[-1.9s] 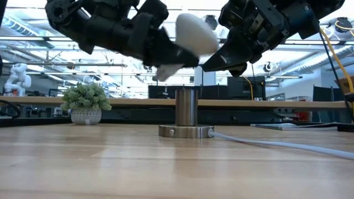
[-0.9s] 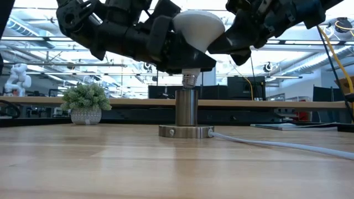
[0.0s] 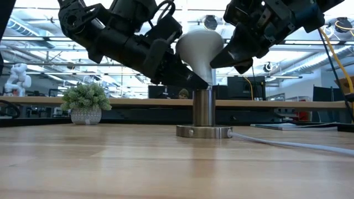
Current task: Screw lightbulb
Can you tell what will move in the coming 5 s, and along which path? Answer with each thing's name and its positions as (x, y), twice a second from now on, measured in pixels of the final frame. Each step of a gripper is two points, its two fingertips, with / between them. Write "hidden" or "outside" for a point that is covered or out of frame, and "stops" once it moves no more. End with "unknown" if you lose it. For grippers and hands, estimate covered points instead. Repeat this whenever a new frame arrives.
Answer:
robot's left gripper: (204, 85)/(206, 85) (204, 81)/(206, 83) (205, 80)/(206, 82) (200, 76)/(201, 78) (196, 83)/(196, 83) (184, 99)/(183, 102) (173, 113)/(173, 113) (165, 92)/(165, 92) (193, 84)/(193, 84) (194, 82)/(194, 82) (194, 79)/(194, 79)
robot's right gripper: (213, 66)/(213, 66) (218, 72)/(218, 72) (220, 75)/(220, 75) (232, 89)/(232, 89) (232, 89)/(232, 89) (234, 91)/(234, 91) (254, 99)/(254, 99) (244, 81)/(244, 81) (232, 81)/(232, 81) (233, 81)/(233, 81) (217, 83)/(217, 83)

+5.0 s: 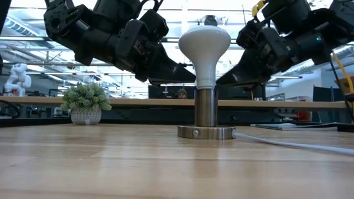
robot's left gripper: (194, 79)/(194, 79) (194, 79)/(194, 79) (195, 80)/(195, 80) (192, 82)/(192, 82) (193, 85)/(193, 85) (195, 79)/(195, 79) (194, 78)/(194, 78) (194, 80)/(194, 80) (200, 69)/(200, 69) (197, 80)/(197, 80) (193, 83)/(193, 83)
robot's right gripper: (217, 83)/(217, 83) (214, 78)/(214, 78) (217, 78)/(217, 78) (218, 90)/(218, 90) (226, 78)/(226, 78) (216, 82)/(216, 82) (221, 95)/(221, 95) (214, 85)/(214, 85) (214, 85)/(214, 85) (223, 82)/(223, 82) (218, 90)/(218, 90)

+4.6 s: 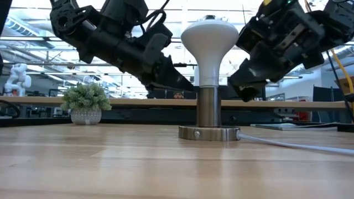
robot's left gripper: (193, 87)/(193, 87) (193, 82)/(193, 82) (179, 90)/(179, 90) (152, 75)/(152, 75) (152, 76)/(152, 76) (153, 78)/(153, 78) (153, 79)/(153, 79) (176, 95)/(176, 95) (188, 86)/(188, 86) (203, 84)/(203, 84) (204, 82)/(204, 82)
robot's right gripper: (229, 81)/(229, 81) (218, 90)/(218, 90) (240, 93)/(240, 93) (263, 88)/(263, 88) (262, 113)/(262, 113) (261, 109)/(261, 109) (258, 110)/(258, 110) (239, 90)/(239, 90) (226, 71)/(226, 71) (217, 66)/(217, 66) (215, 79)/(215, 79)

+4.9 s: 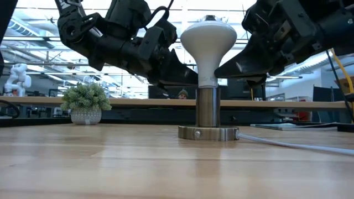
white light bulb: (209, 56) (228, 48) (224, 47) (223, 47) (218, 51) (217, 52) (217, 52) (217, 53) (219, 53) (224, 53) hidden
metal lamp base with socket: (208, 116) (226, 116) (224, 116) (223, 116) (218, 116) stops
robot's left gripper: (204, 82)/(204, 82) (198, 85)/(198, 85) (198, 87)/(198, 87) (202, 80)/(202, 80) (205, 70)/(205, 70) (199, 88)/(199, 88) (203, 78)/(203, 78) (199, 85)/(199, 85) (204, 75)/(204, 75) (202, 77)/(202, 77) (201, 80)/(201, 80)
robot's right gripper: (216, 75)/(216, 75) (227, 101)/(227, 101) (237, 93)/(237, 93) (238, 73)/(238, 73) (234, 62)/(234, 62) (228, 68)/(228, 68) (229, 84)/(229, 84) (235, 82)/(235, 82) (226, 80)/(226, 80) (233, 82)/(233, 82) (226, 84)/(226, 84)

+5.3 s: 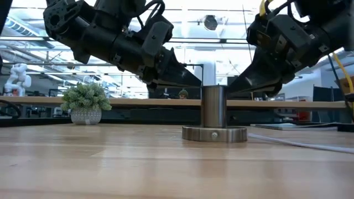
white light bulb: hidden (321, 94) (313, 96) (315, 106) (345, 135) (341, 97) (347, 115) (348, 130) (348, 130) (346, 143) (346, 146)
robot's left gripper: (200, 84)/(200, 84) (196, 70)/(196, 70) (126, 46)/(126, 46) (106, 40)/(106, 40) (102, 71)/(102, 71) (83, 60)/(83, 60) (79, 51)/(79, 51) stops
robot's right gripper: (229, 90)/(229, 90) (241, 95)/(241, 95) (274, 67)/(274, 67) (277, 61)/(277, 61) (278, 61)/(278, 61) (281, 67)/(281, 67) (275, 41)/(275, 41) (278, 45)/(278, 45) (282, 38)/(282, 38) (283, 49)/(283, 49) (283, 49)/(283, 49)

